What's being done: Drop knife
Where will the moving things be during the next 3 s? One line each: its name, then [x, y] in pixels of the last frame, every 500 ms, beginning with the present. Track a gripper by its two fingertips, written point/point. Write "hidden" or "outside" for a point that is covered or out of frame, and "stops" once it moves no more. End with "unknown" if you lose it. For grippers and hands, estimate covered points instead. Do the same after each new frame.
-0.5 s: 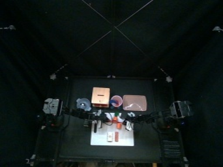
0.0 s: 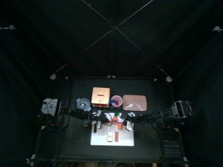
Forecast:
red plastic knife: [119, 123] [122, 122] [125, 121] [129, 120] [134, 119] [137, 119] [139, 119]
robot's left gripper: [109, 120]/[109, 122] [110, 118]/[109, 123] [110, 115]/[109, 122] [109, 115]/[108, 122] stops
robot's right gripper: [122, 125]/[123, 124] [123, 124]/[123, 123] [124, 123]/[125, 122] [132, 122]/[132, 121] [138, 122]/[138, 121] [141, 121]/[141, 120] [142, 121]/[143, 120]

